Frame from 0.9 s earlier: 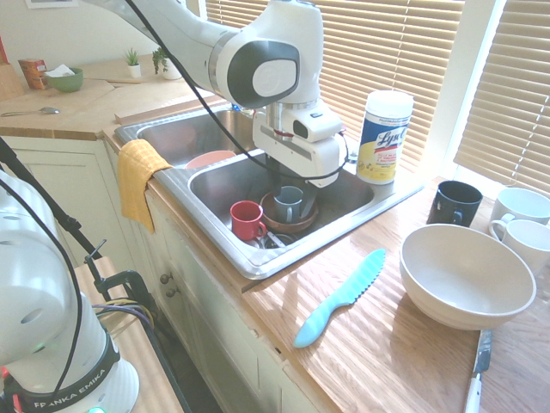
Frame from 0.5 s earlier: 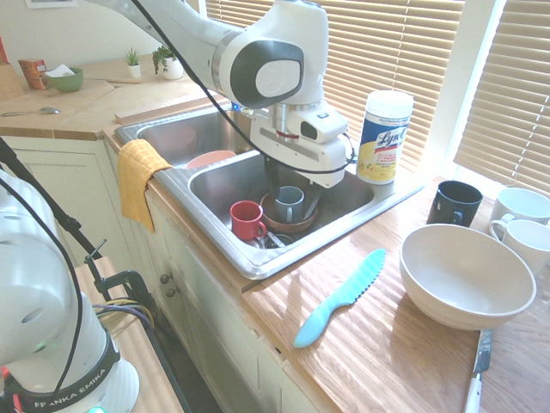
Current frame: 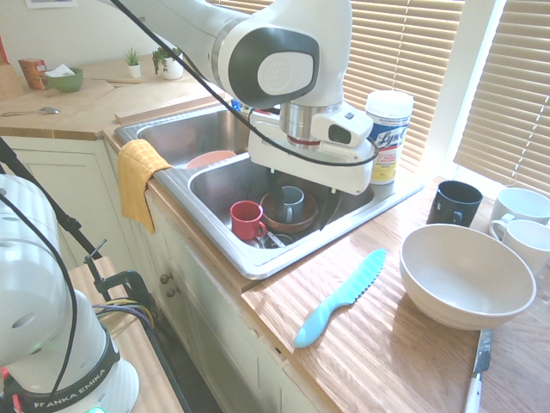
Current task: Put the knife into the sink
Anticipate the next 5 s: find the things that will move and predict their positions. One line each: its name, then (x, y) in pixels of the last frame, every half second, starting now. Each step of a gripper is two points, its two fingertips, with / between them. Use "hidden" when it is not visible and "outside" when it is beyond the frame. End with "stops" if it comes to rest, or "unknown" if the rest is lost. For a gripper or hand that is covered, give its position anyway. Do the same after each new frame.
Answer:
light blue plastic knife: (340, 298) (340, 298) (340, 298) (340, 298) (340, 298) (335, 294) (333, 294) (336, 272) (330, 220) (305, 187) (276, 185)
gripper: (325, 230)/(285, 216) (343, 276)/(301, 257) (345, 312)/(304, 289) (344, 316)/(304, 292) (345, 311)/(306, 287) (337, 307)/(313, 291) (333, 304)/(319, 295) (335, 288)/(324, 281) (335, 227)/(330, 225) (289, 173)/(285, 171) (269, 190)/(266, 188)

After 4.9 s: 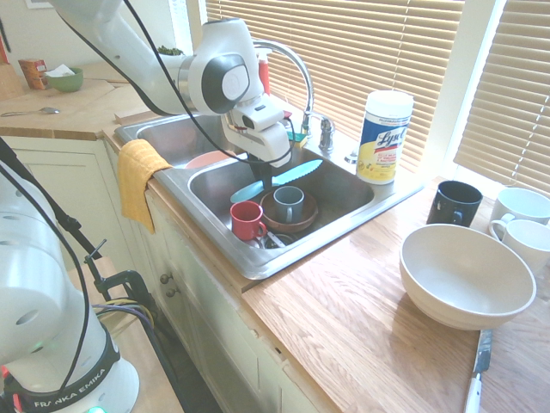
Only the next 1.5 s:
light blue plastic knife: (276, 181) (276, 216) (275, 234) (278, 241)
gripper: (269, 185)/(266, 183) (268, 218)/(265, 216) (262, 243)/(260, 240) (263, 244)/(260, 242)

